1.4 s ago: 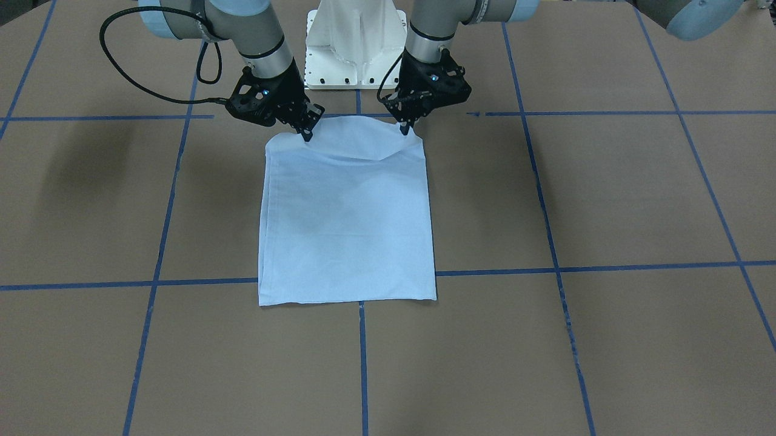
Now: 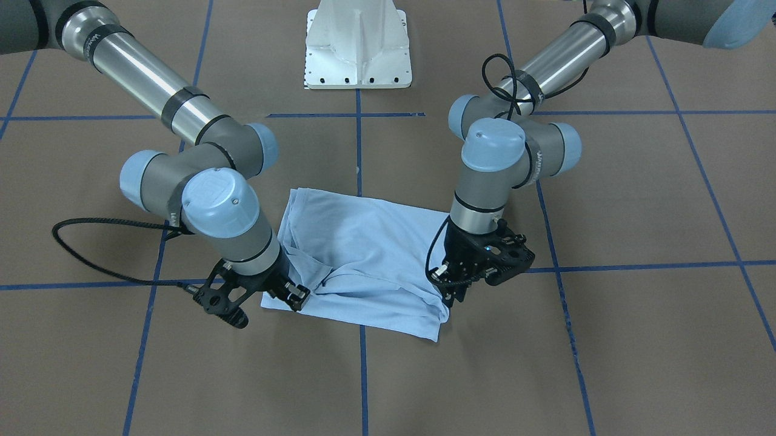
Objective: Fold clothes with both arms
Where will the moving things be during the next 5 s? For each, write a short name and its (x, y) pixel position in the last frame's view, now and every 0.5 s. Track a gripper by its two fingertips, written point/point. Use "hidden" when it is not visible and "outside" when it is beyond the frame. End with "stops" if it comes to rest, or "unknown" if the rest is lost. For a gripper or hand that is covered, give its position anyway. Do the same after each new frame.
robot's left gripper: (450, 298)/(446, 300) (482, 307)/(446, 323) (484, 280)/(447, 294) (489, 269)/(452, 282) (487, 268)/(450, 281) (482, 266)/(444, 279) (477, 265)/(440, 277) (478, 264)/(440, 276) (482, 262)/(444, 275) (505, 246)/(465, 255) (536, 231)/(493, 237)
robot's right gripper: (299, 302)/(282, 292) (288, 327)/(248, 307) (313, 299)/(270, 283) (336, 271)/(292, 260) (318, 276)/(273, 269) (293, 291)/(246, 285) (261, 309)/(211, 305) (317, 283)/(268, 282) (336, 268)/(290, 269) (331, 277)/(285, 278) (326, 284)/(281, 286)

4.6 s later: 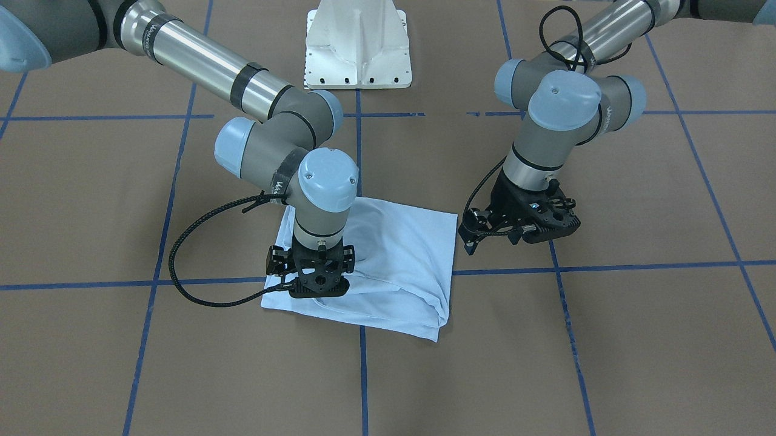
robot's left gripper: (510, 243)/(469, 252) (537, 230)/(494, 236) (539, 228)/(496, 234) (538, 224)/(494, 229) (560, 221)/(513, 225) (588, 220)/(538, 224) stops
robot's right gripper: (331, 278)/(285, 280) (325, 285)/(280, 287) (311, 293)/(265, 296) (279, 308)/(230, 313) (244, 320)/(191, 329) (278, 301)/(228, 311) (309, 291)/(263, 303) (330, 290)/(293, 299) (320, 291)/(299, 296) (318, 292)/(300, 296) (312, 292)/(310, 292)

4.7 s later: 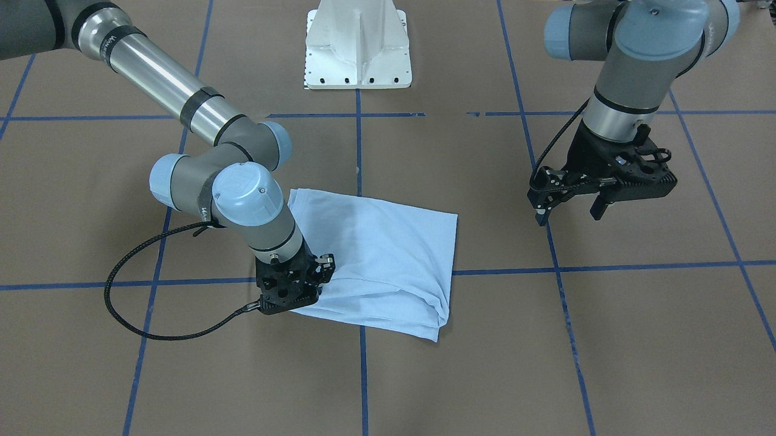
robot's left gripper: (592, 218)/(541, 223) (591, 218)/(541, 222) (588, 216)/(538, 221) (587, 216)/(537, 220) (602, 209)/(551, 213) (704, 172)/(650, 170) outside outside outside outside outside
robot's right gripper: (318, 291)/(302, 295) (311, 292)/(311, 292) (298, 302)/(298, 302) (290, 307)/(279, 310) (242, 313)/(195, 324) (85, 249)/(25, 263) outside outside outside outside outside

